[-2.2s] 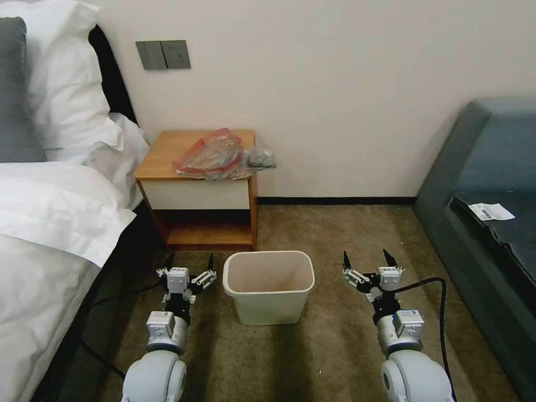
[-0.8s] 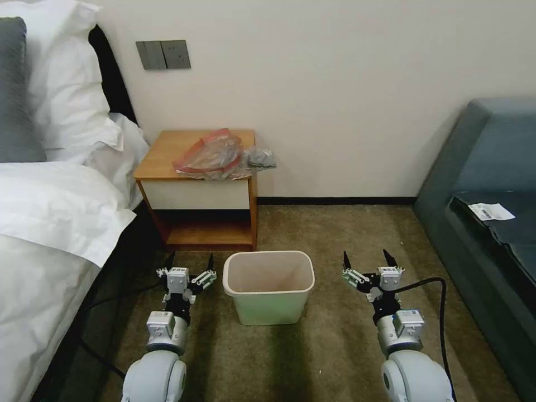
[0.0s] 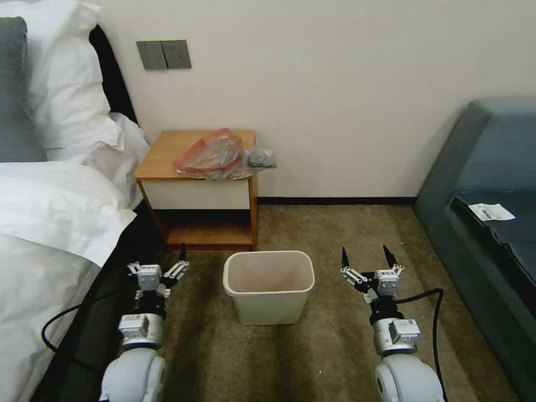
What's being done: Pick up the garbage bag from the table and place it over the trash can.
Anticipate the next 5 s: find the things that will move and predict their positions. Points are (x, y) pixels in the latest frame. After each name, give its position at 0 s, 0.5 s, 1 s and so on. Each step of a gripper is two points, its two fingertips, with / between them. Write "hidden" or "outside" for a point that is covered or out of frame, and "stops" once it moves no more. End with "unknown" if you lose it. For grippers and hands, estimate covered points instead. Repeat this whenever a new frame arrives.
robot's left gripper: (144, 244)/(182, 243) (90, 237)/(134, 230) (173, 251)/(208, 252) (127, 239)/(169, 236) (134, 240)/(173, 236) (142, 245)/(180, 240) (143, 251)/(181, 247) (142, 257)/(182, 254) (148, 262)/(187, 258) (148, 269)/(187, 264) (148, 273)/(187, 268)
robot's right gripper: (385, 248)/(345, 250) (382, 244)/(340, 247) (387, 205)/(340, 211) (346, 185)/(308, 203) (312, 159)/(286, 182) (303, 157)/(274, 173) (286, 159)/(260, 152) (284, 170)/(267, 151) (280, 173)/(264, 155) (277, 167)/(262, 150) (273, 168)/(259, 153)

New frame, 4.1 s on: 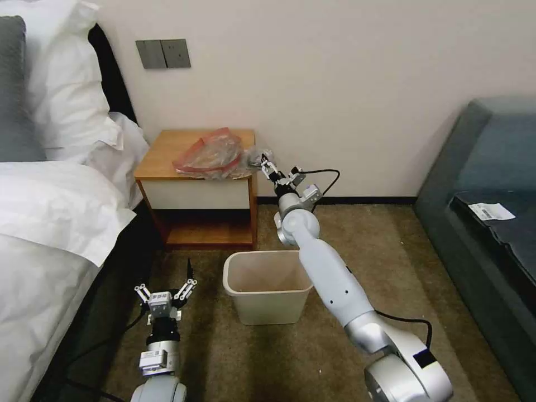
clear garbage bag with red rim: (220, 156) (220, 156) (220, 156) (220, 156) (220, 156) (213, 159) (200, 171) (201, 203) (221, 239) (236, 268) (234, 267)
robot's left gripper: (149, 263)/(188, 259) (148, 270)/(187, 266) (148, 273)/(188, 268) (153, 274)/(192, 269) (155, 274)/(194, 270) (155, 273)/(194, 269) (158, 270)/(196, 266) (130, 251)/(172, 244) stops
robot's right gripper: (280, 173)/(264, 155) (276, 167)/(262, 149) (272, 169)/(259, 154) (268, 164)/(263, 158) (265, 161)/(265, 161) (260, 163)/(259, 163) (242, 174)/(242, 174) (252, 205)/(251, 205) (256, 242)/(256, 242) (282, 267)/(282, 267) (282, 279)/(280, 278)

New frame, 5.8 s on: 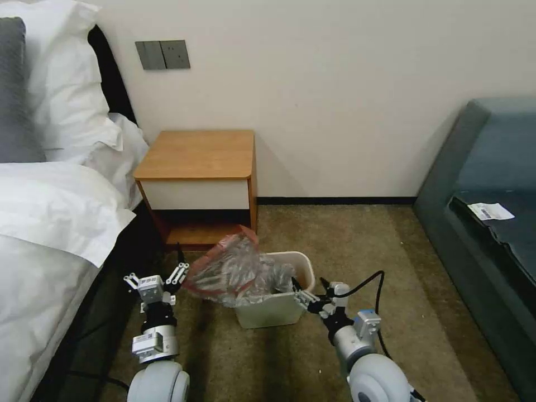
beige trash can: (269, 289) (268, 288) (268, 288) (268, 288) (268, 288) (268, 288) (267, 288) (265, 290) (265, 289) (260, 286) (257, 282)
robot's left gripper: (136, 252)/(177, 243) (142, 255)/(182, 246) (170, 254)/(207, 248) (194, 256)/(227, 251) (196, 264)/(227, 258) (202, 273)/(233, 267) (205, 278)/(234, 271) (203, 283)/(232, 275) (213, 287)/(234, 282) (221, 288)/(227, 287) (219, 287)/(223, 287)
robot's right gripper: (321, 281)/(294, 279) (328, 268)/(296, 268) (333, 234)/(298, 238) (335, 228)/(300, 230) stops

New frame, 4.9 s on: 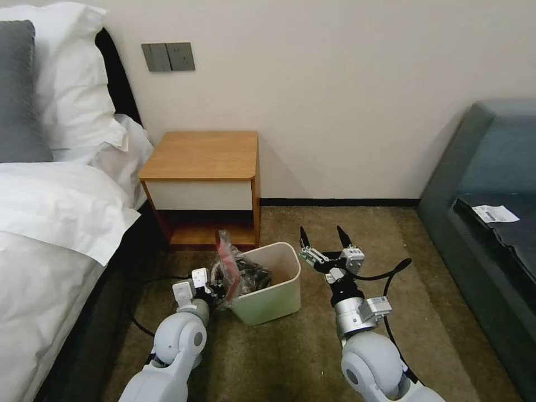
clear garbage bag with red rim: (237, 273) (235, 266) (222, 258) (215, 254) (219, 258) (220, 259) (218, 256) (221, 252) (228, 250) (234, 251) (237, 253)
beige trash can: (258, 284) (255, 277) (247, 270) (243, 266) (249, 270) (250, 271) (248, 268) (241, 269) (237, 263) (235, 259) (234, 257)
robot's left gripper: (220, 289)/(224, 288) (213, 265)/(217, 264) (203, 254)/(207, 254) (199, 250)/(203, 250) (205, 253)/(210, 253) (207, 253)/(211, 253) (202, 252)/(207, 252) (195, 256)/(199, 256) (187, 253)/(192, 252) (184, 252)/(189, 251) (178, 248)/(183, 247)
robot's right gripper: (339, 228)/(303, 228) (325, 223)/(289, 228) (294, 223)/(259, 230) (252, 239)/(220, 252) (248, 234)/(219, 245) (242, 235)/(231, 239) (238, 235)/(238, 235) (253, 231)/(253, 231) (273, 230)/(273, 230) (285, 226)/(285, 226) (300, 221)/(299, 222)

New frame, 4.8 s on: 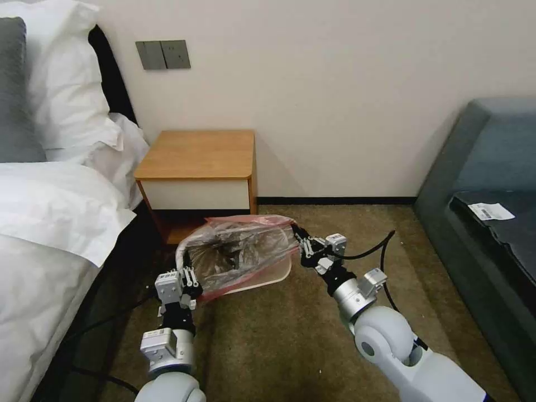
beige trash can: (234, 258) (234, 254) (234, 251) (236, 252) (240, 253) (245, 251) (245, 250) (242, 250) (239, 250) (240, 254) (243, 260)
robot's left gripper: (180, 250)/(185, 249) (178, 245)/(183, 244) (176, 246)/(180, 244) (179, 247)/(183, 244) (184, 244)/(187, 241) (192, 247)/(195, 244) (195, 252)/(198, 248) (200, 252)/(203, 249) (188, 248)/(192, 245) (182, 249)/(187, 247) (193, 245)/(197, 244)
robot's right gripper: (294, 224)/(294, 224) (302, 227)/(302, 227) (292, 242)/(292, 242) (288, 252)/(288, 252) (293, 256)/(293, 256) (297, 255)/(297, 255) (298, 255)/(298, 255) (303, 256)/(303, 256) (308, 243)/(299, 245) (319, 218)/(293, 228) (271, 253)/(267, 261)

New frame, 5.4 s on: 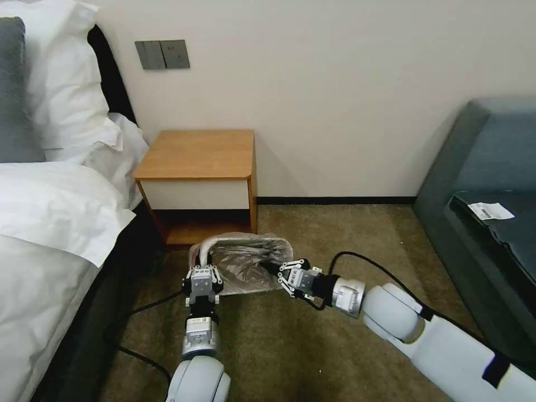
clear garbage bag with red rim: (240, 263) (242, 261) (247, 261) (248, 263) (249, 265) (248, 267) (244, 270) (256, 279) (271, 292) (270, 291) (269, 285)
beige trash can: (245, 265) (248, 264) (255, 265) (255, 267) (255, 268) (253, 269) (247, 271) (257, 281) (271, 294) (270, 292) (269, 288)
robot's left gripper: (202, 248)/(207, 248) (205, 246)/(210, 246) (212, 246)/(217, 246) (217, 248)/(222, 248) (219, 249)/(224, 250) (210, 252)/(214, 252) (204, 257)/(209, 256) (207, 268)/(211, 267) (227, 279)/(230, 278) (224, 281)/(234, 279) (214, 282)/(241, 275)
robot's right gripper: (262, 264)/(262, 264) (252, 259)/(252, 259) (240, 262)/(240, 262) (241, 262)/(241, 262) (241, 259)/(241, 259) (238, 254)/(238, 254) (254, 258)/(254, 258) (288, 234)/(288, 234) (288, 232)/(288, 232) (299, 233)/(298, 234) (319, 234)/(298, 236)

